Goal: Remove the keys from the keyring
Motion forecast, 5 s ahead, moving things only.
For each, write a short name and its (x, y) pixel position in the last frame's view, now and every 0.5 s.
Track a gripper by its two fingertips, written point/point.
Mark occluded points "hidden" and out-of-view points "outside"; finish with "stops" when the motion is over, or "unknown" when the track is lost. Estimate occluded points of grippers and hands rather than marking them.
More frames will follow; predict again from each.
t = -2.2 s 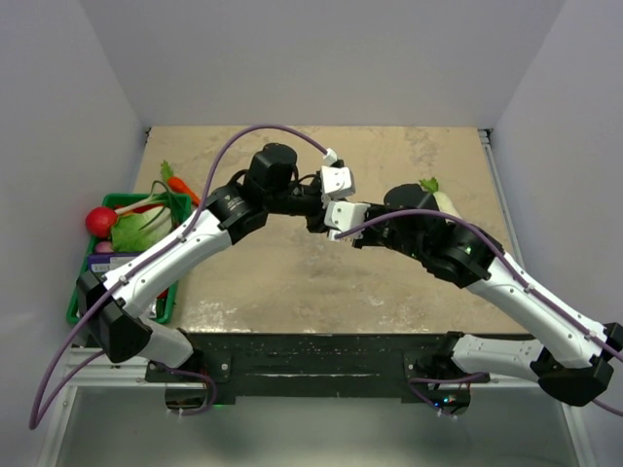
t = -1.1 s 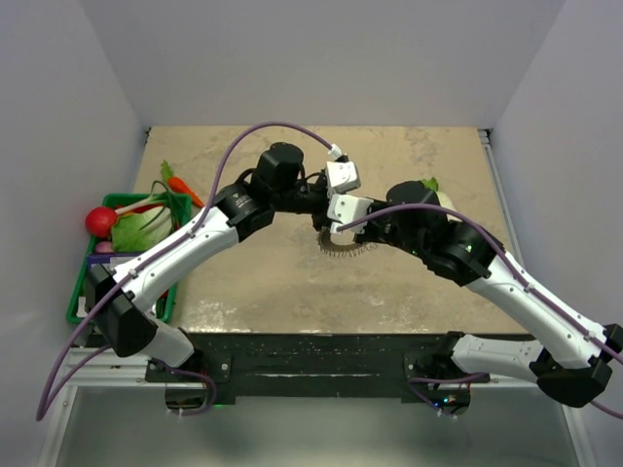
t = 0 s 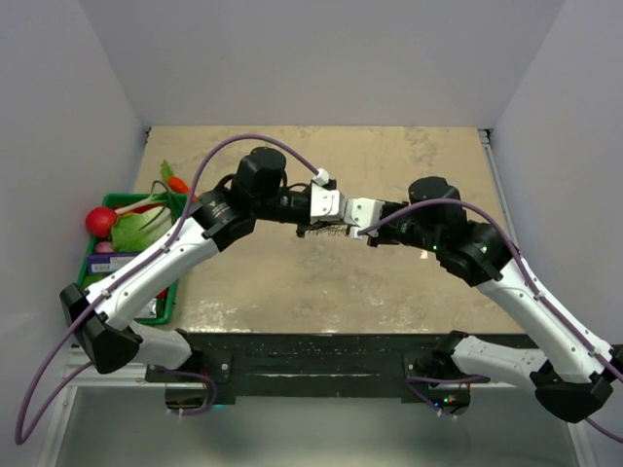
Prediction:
flat metal ring disc edged with small keyrings: (336, 224) (351, 231) (367, 239) (371, 241) (368, 231) (365, 229) (367, 234) (367, 229) (365, 227) (363, 228) (365, 223)
robot's left gripper: (348, 222)/(348, 222) (346, 224)/(346, 224) (347, 214)/(346, 227) (349, 211)/(350, 228) (358, 198)/(359, 216) (363, 199)/(364, 215) (367, 201)/(368, 207) (368, 198)/(369, 208) (369, 200)/(369, 205) (370, 201)/(370, 201) (370, 198)/(370, 198)
robot's right gripper: (365, 213)/(365, 213) (362, 213)/(362, 213) (368, 208)/(368, 208) (371, 205)/(371, 204) (371, 204)/(371, 203) (371, 200)/(371, 200) (371, 203)/(371, 203) (373, 200)/(373, 200) (373, 200)/(373, 200) stops

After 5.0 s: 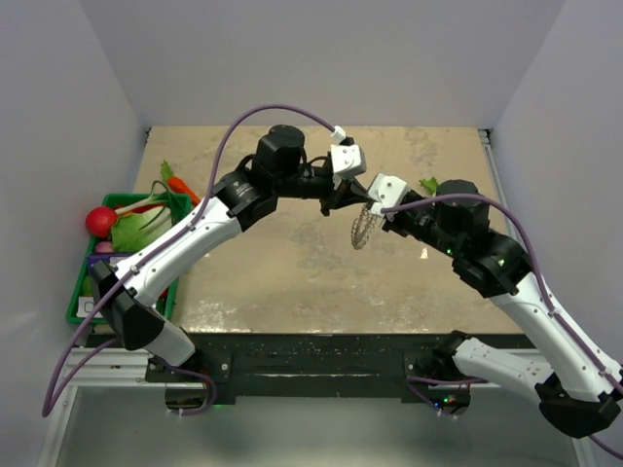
flat metal ring disc edged with small keyrings: (365, 223) (378, 216) (381, 215) (376, 217) (367, 220) (370, 219) (360, 216) (353, 225) (347, 234) (344, 239) (340, 245)
robot's left gripper: (370, 198)/(370, 198) (363, 205)/(364, 209) (366, 197)/(369, 213) (371, 190)/(374, 207) (374, 196)/(375, 200) (374, 196)/(374, 196) (365, 196)/(365, 196) (359, 200)/(359, 200) (354, 212)/(354, 212) (353, 211)/(353, 211) (345, 228)/(345, 228)
robot's right gripper: (376, 196)/(376, 196) (386, 188)/(386, 188) (385, 188)/(385, 188) (382, 191)/(382, 191) (378, 195)/(378, 195) (379, 193)/(379, 192) (373, 192)/(373, 192) (366, 197)/(366, 197) (358, 209)/(358, 208) (358, 206)/(358, 206) (350, 224)/(350, 224)

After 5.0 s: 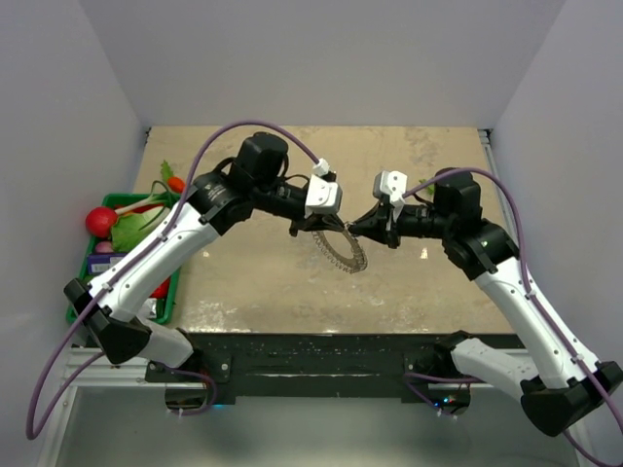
flat metal ring disc edged with small keyrings: (340, 245) (339, 250) (339, 250) (341, 248) (353, 243) (363, 242) (358, 250) (350, 255) (354, 249) (358, 242) (353, 244)
robot's left gripper: (345, 229)/(345, 229) (336, 233)/(336, 233) (338, 232)/(338, 232) (342, 232)/(342, 232) (337, 238)/(337, 238) (341, 233)/(340, 240) (351, 230)/(351, 238) (357, 232)/(356, 241) (358, 233)/(358, 233) (358, 231)/(358, 231) (356, 227)/(356, 227)
robot's right gripper: (350, 226)/(350, 226) (345, 230)/(345, 230) (348, 232)/(348, 232) (355, 231)/(355, 231) (364, 225)/(364, 225) (364, 227)/(364, 227) (364, 228)/(364, 228) (364, 229)/(364, 229) (364, 231)/(364, 231) (367, 228)/(367, 228) (366, 225)/(366, 225)

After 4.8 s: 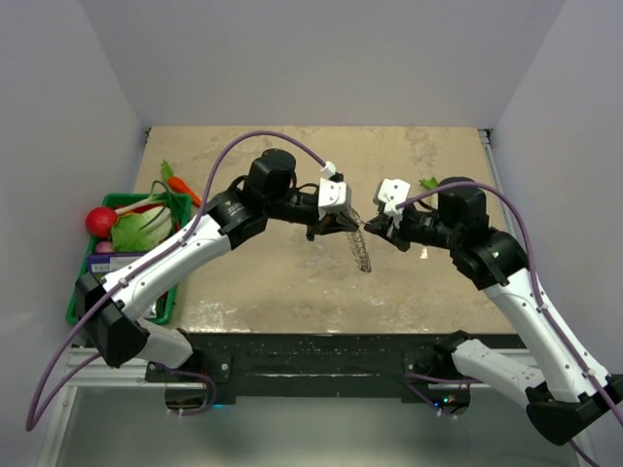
flat metal ring disc edged with small keyrings: (358, 239) (346, 246) (351, 244) (359, 244) (352, 247) (353, 251) (357, 253) (361, 242) stops
robot's left gripper: (358, 228)/(358, 228) (354, 228)/(354, 228) (354, 228)/(354, 228) (353, 227)/(353, 232) (352, 222)/(353, 236) (357, 222)/(357, 239) (358, 229)/(358, 231) (359, 220)/(360, 234) (361, 215)/(362, 228) (361, 213)/(362, 229) (359, 209)/(362, 227)

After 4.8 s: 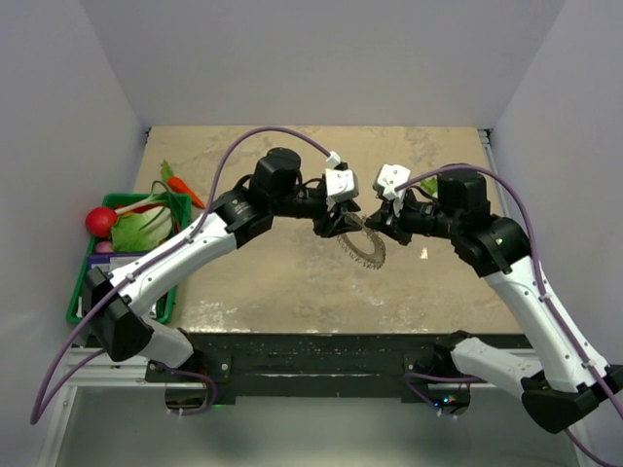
flat metal ring disc edged with small keyrings: (361, 240) (364, 240) (365, 245) (364, 256) (360, 260) (357, 269) (360, 266) (362, 264) (356, 266) (359, 263) (362, 253)
robot's left gripper: (360, 210)/(362, 227) (360, 215)/(361, 236) (338, 187)/(339, 219) (343, 186)/(345, 217) (361, 210)/(355, 235) (370, 223)/(365, 241) (367, 228)/(362, 246) (367, 228)/(363, 244) (368, 225)/(362, 247) (369, 223)/(363, 246) (366, 234)/(365, 239)
robot's right gripper: (367, 220)/(367, 220) (369, 219)/(369, 219) (374, 222)/(374, 221) (374, 236)/(374, 236) (371, 241)/(371, 241) (368, 242)/(368, 242) (367, 235)/(367, 235) (369, 236)/(369, 236) (368, 238)/(368, 237) (367, 241)/(367, 241) (366, 236)/(366, 236)

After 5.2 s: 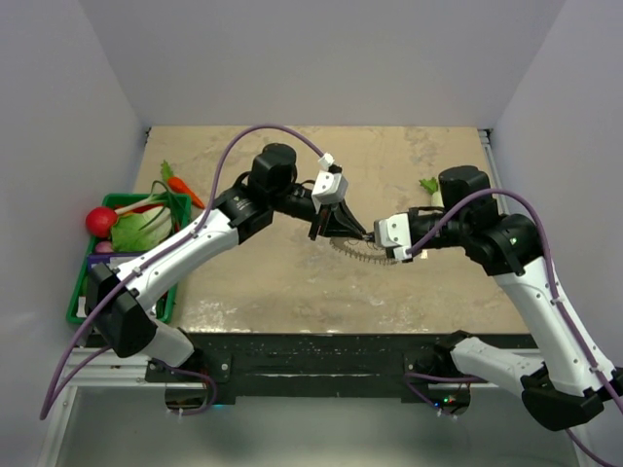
flat metal ring disc edged with small keyrings: (362, 248) (362, 249) (352, 243) (352, 238) (353, 234) (352, 229) (347, 223) (344, 222) (344, 220) (335, 216) (325, 211)
robot's left gripper: (365, 235)/(365, 235) (364, 231)/(364, 231) (359, 227)/(359, 227) (360, 227)/(360, 227) (361, 230)/(361, 230) (361, 226)/(361, 226) (362, 211)/(362, 211) (359, 205)/(359, 205) (354, 198)/(354, 198) (349, 204)/(349, 204) (330, 189)/(330, 189)
robot's right gripper: (367, 236)/(367, 236) (369, 232)/(369, 231) (364, 226)/(364, 225) (366, 223)/(366, 223) (375, 226)/(375, 226) (372, 219)/(372, 219) (377, 207)/(377, 206) (374, 205)/(374, 204) (372, 201)/(373, 201) (364, 211)/(364, 211) (361, 219)/(362, 210)

